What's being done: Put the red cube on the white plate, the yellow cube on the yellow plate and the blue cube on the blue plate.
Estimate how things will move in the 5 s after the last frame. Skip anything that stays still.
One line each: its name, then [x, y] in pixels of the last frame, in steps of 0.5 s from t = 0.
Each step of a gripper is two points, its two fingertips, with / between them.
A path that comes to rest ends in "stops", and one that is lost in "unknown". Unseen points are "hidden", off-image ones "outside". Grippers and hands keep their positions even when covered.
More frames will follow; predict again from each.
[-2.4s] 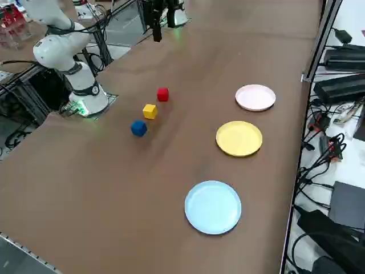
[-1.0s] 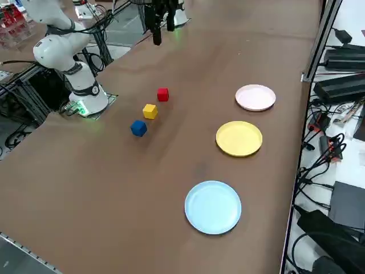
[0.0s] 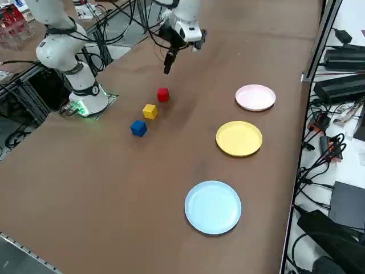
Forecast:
red cube: [163, 94] [163, 94] [163, 94] [163, 94] [163, 94] [166, 93] [177, 87] [187, 81] [211, 78] [235, 78] [244, 85]
gripper: [166, 73]/[172, 62] [166, 84]/[170, 73] [161, 93]/[166, 82] [160, 95]/[164, 84] [162, 99]/[166, 88] [160, 102]/[163, 92] [164, 100]/[167, 92] [182, 92]/[185, 83] [206, 79]/[209, 70] [234, 87]/[236, 78] [251, 95]/[253, 86]

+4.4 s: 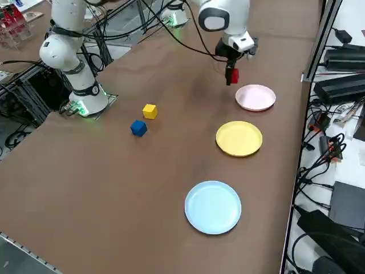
red cube: [233, 76] [241, 83] [250, 90] [255, 94] stops
gripper: [228, 84]/[230, 75] [249, 93]/[251, 84] [251, 100]/[253, 91] [251, 104]/[253, 94] [254, 101]/[256, 89] [254, 79]/[257, 66] [221, 55]/[229, 43] [200, 37]/[212, 25] [199, 44]/[212, 32] [194, 54]/[210, 41] [181, 70]/[194, 58]

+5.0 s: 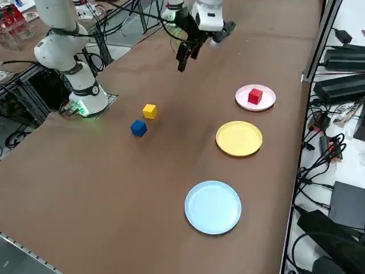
yellow cube: [150, 111] [150, 111] [150, 111] [150, 111] [150, 111] [150, 112] [150, 112] [153, 110] [157, 107] [180, 98] [201, 102]
gripper: [181, 70]/[194, 58] [168, 82]/[181, 70] [158, 98]/[169, 86] [151, 109]/[160, 97] [147, 112]/[154, 100] [146, 116]/[153, 104] [145, 118]/[153, 107] [146, 120]/[152, 111] [152, 114]/[158, 105] [168, 96]/[175, 87] [200, 114]/[206, 104]

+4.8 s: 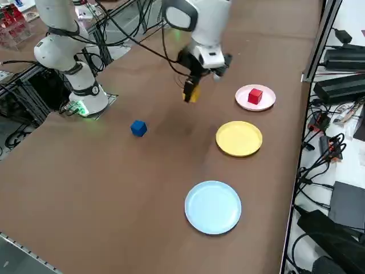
yellow cube: [192, 94] [210, 110] [228, 126] [237, 134] stops
gripper: [186, 100]/[192, 90] [216, 127]/[222, 116] [232, 140]/[236, 129] [233, 143]/[237, 132] [232, 145]/[238, 130] [236, 138]/[242, 123] [224, 109]/[232, 94] [203, 71]/[213, 56] [175, 60]/[188, 46] [142, 89]/[158, 76] [130, 108]/[144, 95]

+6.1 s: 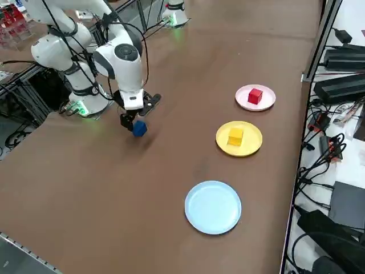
blue cube: [139, 128] [139, 128] [139, 128] [138, 127] [138, 127] [145, 127] [160, 130] [187, 160] [204, 185] [207, 196] [208, 198]
gripper: [130, 130]/[143, 117] [131, 132]/[143, 119] [131, 134]/[143, 121] [131, 135]/[142, 122] [133, 134]/[141, 125] [134, 127]/[143, 118] [150, 131]/[161, 120] [179, 169]/[190, 156] [200, 196]/[211, 182] [200, 205]/[210, 191] [200, 205]/[209, 192]

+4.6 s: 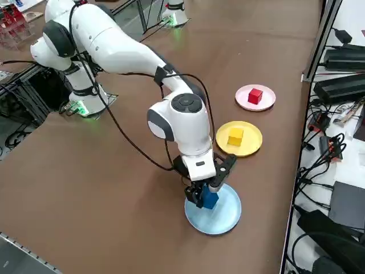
gripper: [200, 205]/[210, 191] [199, 206]/[209, 192] [198, 207]/[210, 190] [200, 207]/[215, 187] [190, 169]/[206, 149] [180, 98]/[195, 83] [173, 48]/[189, 37] [168, 44]/[183, 33] [161, 36]/[174, 25] [169, 35]/[181, 25] [172, 37]/[184, 26]

